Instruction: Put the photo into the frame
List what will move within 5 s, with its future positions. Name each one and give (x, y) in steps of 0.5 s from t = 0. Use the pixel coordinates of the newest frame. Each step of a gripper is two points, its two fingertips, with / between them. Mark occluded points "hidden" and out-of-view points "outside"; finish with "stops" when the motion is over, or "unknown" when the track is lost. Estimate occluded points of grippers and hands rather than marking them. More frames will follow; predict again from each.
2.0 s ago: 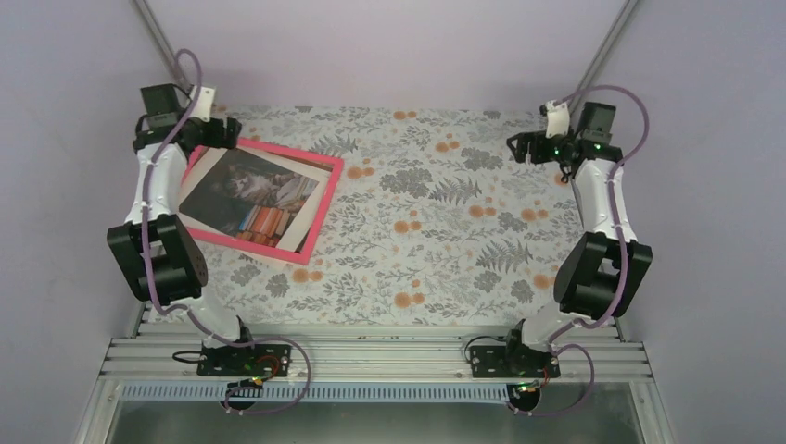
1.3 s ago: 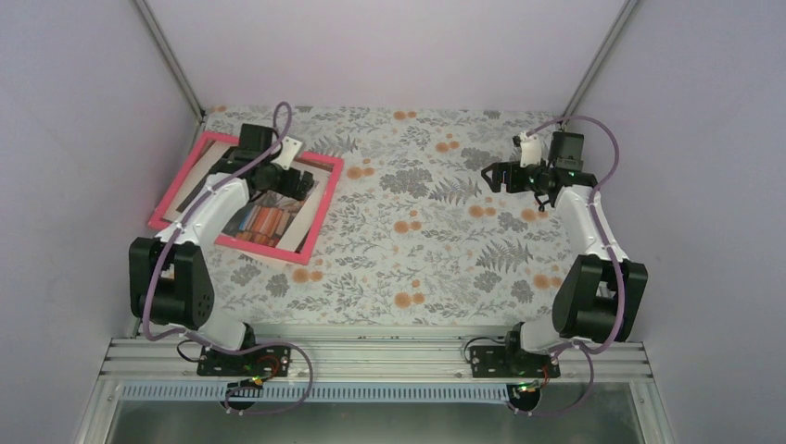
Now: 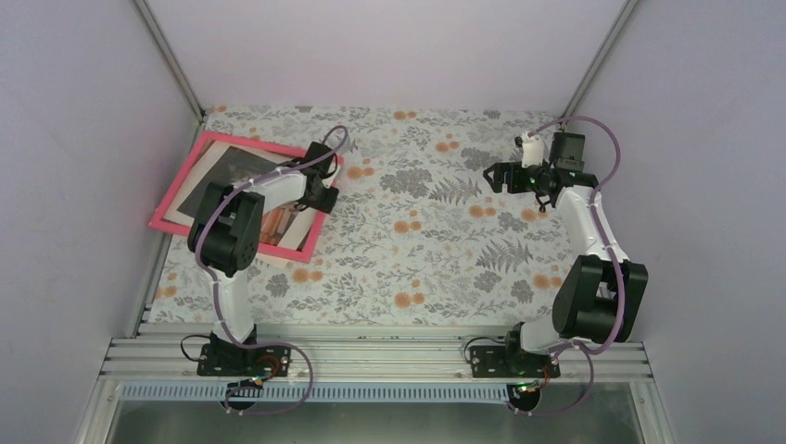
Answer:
pink wooden picture frame: (252, 194) (252, 188) (240, 155) (305, 101) (374, 103) (407, 128) (409, 135) (412, 132) (416, 143) (428, 159) (447, 186)
robot's left gripper: (316, 199)/(330, 204) (320, 200)/(327, 202) (312, 177)/(320, 181) (348, 138)/(355, 145) (384, 164)/(384, 173) (383, 182)/(379, 190) (385, 186)/(380, 194) (385, 180)/(379, 193) (323, 87)/(341, 126) (285, 92)/(318, 110) (290, 143)/(320, 155)
robot's right gripper: (485, 173)/(517, 171) (485, 178)/(516, 174) (485, 172)/(518, 158) (487, 147)/(524, 120) (473, 121)/(514, 83) (458, 95)/(496, 56) (447, 67)/(471, 42) (461, 59)/(469, 51) (475, 90)/(482, 82) (498, 152)/(505, 149) (502, 202)/(508, 203)

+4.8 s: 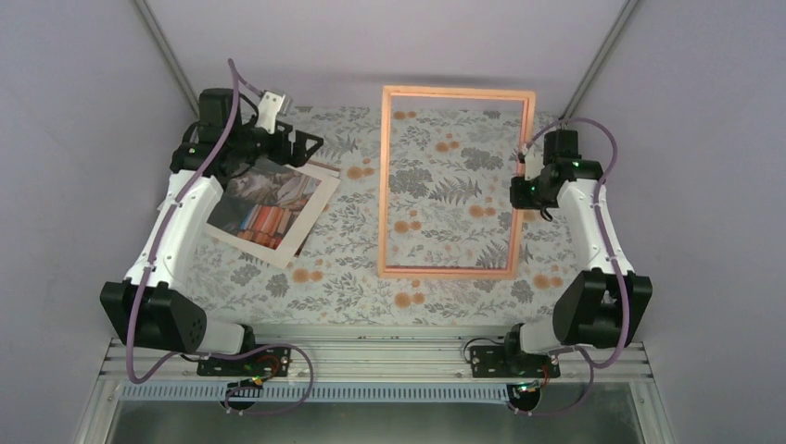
pink wooden picture frame: (454, 183) (432, 191) (411, 208) (405, 212) stops
robot's left gripper: (290, 128)/(321, 141) (283, 161)/(314, 173) (274, 172)/(307, 183) (273, 173)/(306, 184) (259, 178)/(291, 200) (281, 223)/(295, 259) (297, 235)/(302, 266) (304, 225)/(307, 241) (304, 235)/(304, 236) (316, 208)/(316, 209) (301, 191)/(315, 208)
robot's right gripper: (512, 198)/(519, 199) (486, 213)/(492, 214) (461, 216)/(469, 217) (460, 215)/(470, 218) (460, 179)/(489, 182) (459, 187)/(489, 182) (461, 188)/(492, 184) (460, 179)/(491, 176) (459, 180)/(488, 173) (442, 174)/(468, 165) (416, 173)/(438, 166)

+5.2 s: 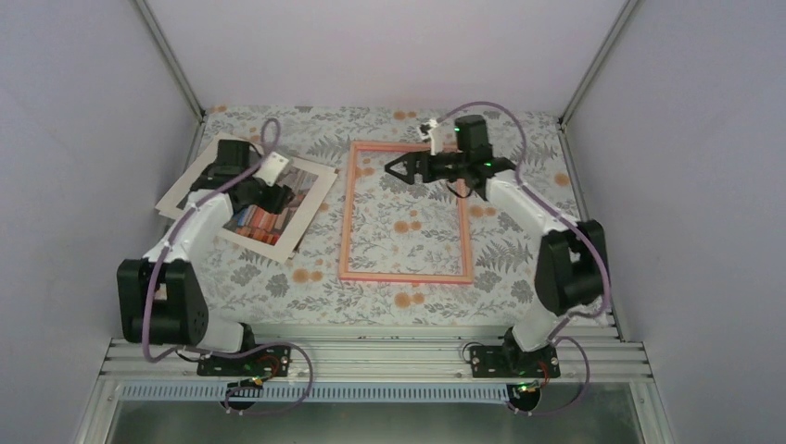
clear plastic sheet: (249, 194) (249, 194) (249, 194) (249, 194) (249, 194) (249, 194) (250, 194) (253, 194) (260, 195) (272, 197) (285, 201)
robot's left gripper: (272, 184)/(293, 196) (233, 193)/(256, 193) (230, 203)/(253, 202) (234, 209)/(256, 209) (238, 214)/(257, 214) (252, 215)/(264, 215) (259, 213)/(271, 214) (273, 215)/(283, 217) (259, 189)/(287, 203) (265, 205)/(286, 238) (284, 215)/(297, 245)
robot's right gripper: (385, 168)/(404, 165) (321, 192)/(341, 203) (304, 201)/(324, 217) (320, 206)/(341, 220) (309, 207)/(326, 220) (306, 210)/(315, 217) (310, 213)/(317, 218) (309, 207)/(313, 211) (325, 199)/(326, 200) (338, 191)/(338, 191) (345, 197)/(345, 198)

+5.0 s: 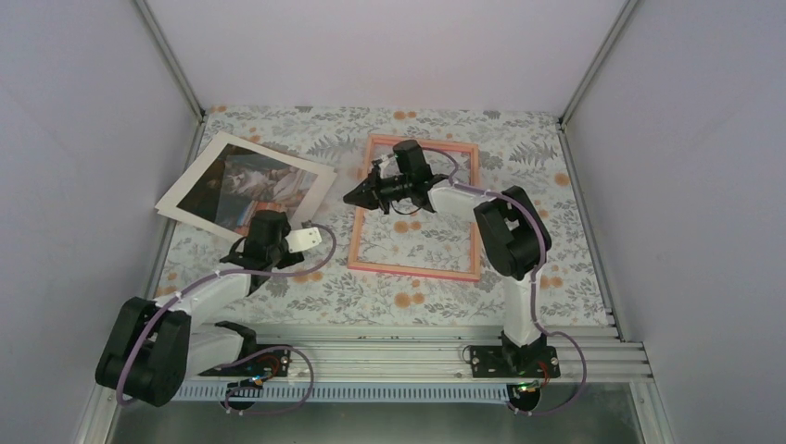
clear plastic sheet: (286, 201) (294, 206) (329, 192) (366, 175) (399, 160) (420, 144) (414, 155) (406, 148) (405, 138) (403, 145) (402, 171)
robot's left gripper: (284, 215)/(297, 244) (293, 214)/(300, 230) (300, 193)/(301, 194) (328, 146)/(329, 147) (382, 137)/(383, 138) (374, 125)/(374, 125) (359, 133)/(360, 133) (355, 120)/(355, 120) (352, 111)/(352, 111) (347, 121)/(346, 122) (344, 156)/(345, 160)
robot's right gripper: (345, 198)/(346, 199) (348, 205)/(349, 206) (349, 167)/(363, 187) (425, 109)/(452, 102) (522, 159)/(552, 169) (496, 211)/(516, 228) (460, 215)/(472, 233) (466, 177)/(476, 177) (450, 166)/(457, 158) (454, 151)/(454, 151) (458, 151)/(458, 151)

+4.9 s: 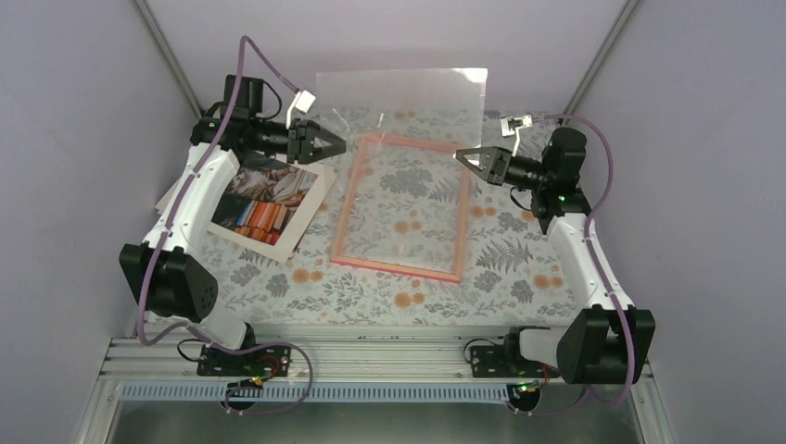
clear plastic sheet: (400, 163) (408, 192) (407, 198) (405, 202) stops
robot's left gripper: (344, 143)/(344, 148) (352, 169)/(353, 169) (363, 175)/(364, 175) (356, 182)/(359, 181) (364, 203)/(367, 200) (376, 189)/(377, 189) (380, 193)/(380, 193) (378, 193)/(379, 193) (373, 197)/(373, 197) stops
robot's right gripper: (458, 153)/(458, 153) (462, 170)/(462, 170) (450, 192)/(455, 197) (448, 186)/(449, 187) (452, 182)/(452, 183) (454, 175)/(462, 186) (463, 185)/(481, 199) (469, 204)/(481, 212) stops

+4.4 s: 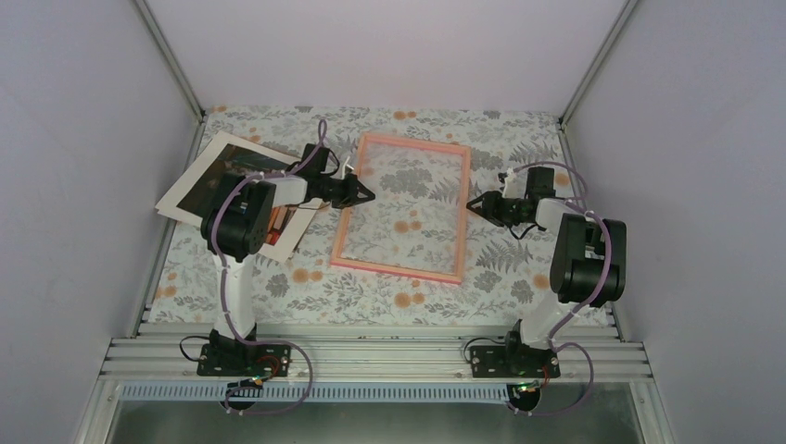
robot's left gripper: (374, 197)/(374, 197) (374, 199)/(375, 198) (370, 199)/(371, 199) (372, 193)/(372, 193) (373, 194)/(374, 194) (366, 196)/(378, 194) (357, 194)/(386, 195) (355, 191)/(385, 197) (353, 187)/(384, 195) (347, 176)/(379, 188) (329, 151)/(360, 166)

